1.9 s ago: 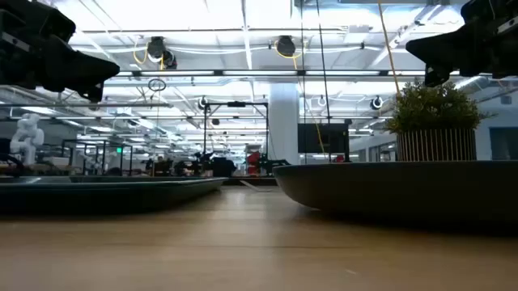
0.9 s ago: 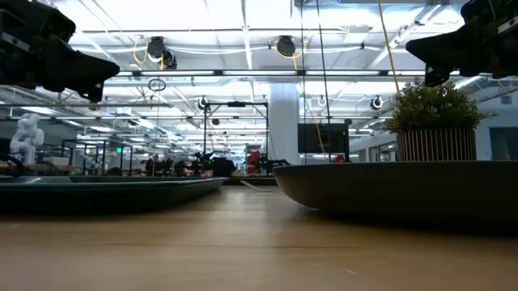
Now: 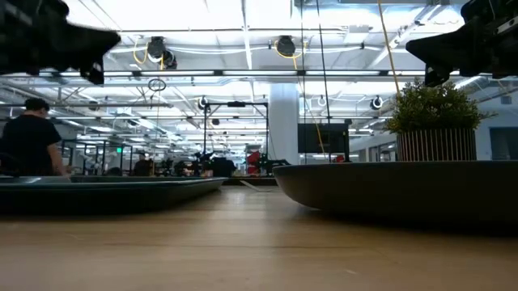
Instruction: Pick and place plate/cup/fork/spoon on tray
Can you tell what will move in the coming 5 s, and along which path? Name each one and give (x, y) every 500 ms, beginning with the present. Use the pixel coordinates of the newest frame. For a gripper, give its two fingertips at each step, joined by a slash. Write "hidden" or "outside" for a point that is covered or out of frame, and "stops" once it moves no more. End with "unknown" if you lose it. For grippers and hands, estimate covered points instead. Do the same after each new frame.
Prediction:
robot's left gripper: (118, 34)/(115, 31) outside (112, 10)/(109, 6) (133, 33)/(133, 27) (124, 78)/(127, 77) (160, 130)/(161, 126) (201, 124)/(205, 121) (210, 141)/(222, 134) (206, 163)/(227, 154) (213, 160)/(235, 156) (213, 165)/(233, 162)
robot's right gripper: (410, 58)/(410, 58) (410, 58)/(410, 58) (410, 58)/(410, 58) (413, 18)/(413, 18) (412, 17)/(412, 17) (408, 38)/(408, 40) (400, 22)/(401, 29) (389, 28)/(393, 38) (387, 25)/(391, 35) (385, 34)/(387, 44) (387, 72)/(389, 78)

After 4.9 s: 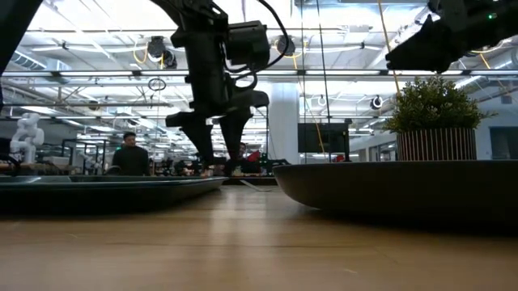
fork with wooden handle: (283, 187) (283, 187) (283, 187) (283, 187) (283, 187) (283, 187) (283, 187) (283, 187) (283, 187) (284, 184) (285, 175)
robot's left gripper: (212, 165)/(234, 161) (262, 137)/(273, 134) (281, 120)/(284, 119) (295, 144)/(294, 146) (295, 155)/(292, 155) (291, 174)/(288, 176) (292, 184)/(289, 185) (292, 185)/(291, 186) (291, 194)/(288, 195) (291, 194)/(290, 195) (287, 172)/(286, 172)
robot's right gripper: (387, 60)/(389, 68) (369, 79)/(371, 84) (363, 66)/(365, 71) (362, 67)/(365, 71) (362, 67)/(364, 71) (360, 62)/(362, 67) stops

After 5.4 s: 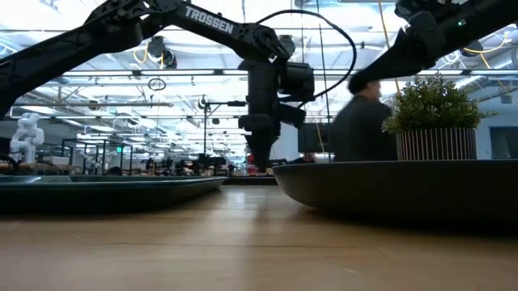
fork with wooden handle: (267, 172) (254, 150) (220, 137) (176, 162) (165, 169) (160, 171) (150, 175) (142, 180) (135, 184) (144, 180) (143, 183)
robot's left gripper: (262, 170)/(262, 170) (247, 151)/(247, 151) (214, 139)/(213, 139) (161, 164)/(160, 164) (160, 171)/(159, 171) (158, 172)/(158, 172) (148, 175)/(147, 174) (136, 187)/(135, 188) (136, 187)/(135, 188) (144, 182)/(142, 182) (146, 179)/(143, 181)
robot's right gripper: (364, 72)/(366, 75) (369, 82)/(371, 84) (373, 89)/(375, 90) (362, 68)/(365, 71) (363, 70)/(366, 73) (364, 73)/(367, 76) stops

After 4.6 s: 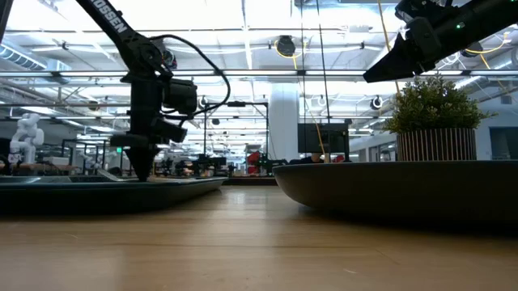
robot's left gripper: (146, 180)/(145, 181) (146, 179)/(143, 181) (142, 179)/(139, 181) (132, 178)/(128, 179) (119, 178)/(115, 179) (97, 181)/(93, 181) (97, 186)/(92, 187) (94, 183)/(89, 184) (95, 180)/(90, 182) stops

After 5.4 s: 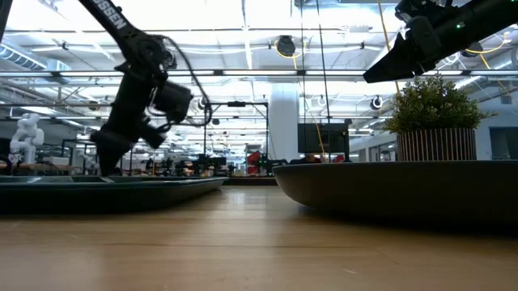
robot's left gripper: (108, 174)/(106, 176) (191, 141)/(196, 141) (176, 145)/(179, 146) (124, 154)/(129, 157) (104, 156)/(109, 159) (113, 160)/(118, 161) (121, 160)/(126, 162) (119, 154)/(123, 157) (112, 124)/(116, 125) (94, 104)/(97, 103) (63, 77)/(57, 74)
robot's right gripper: (365, 74)/(368, 77) (361, 67)/(365, 71) (359, 57)/(360, 64) (359, 57)/(360, 64) (362, 63)/(363, 69) stops

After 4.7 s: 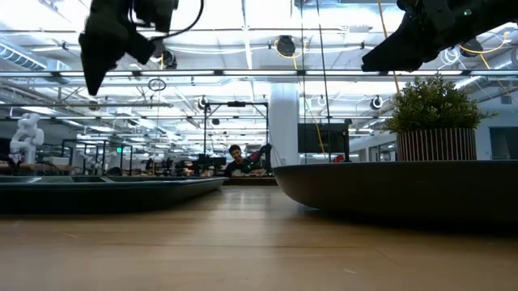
robot's left gripper: (94, 96)/(94, 94) outside outside outside outside outside outside outside outside outside outside

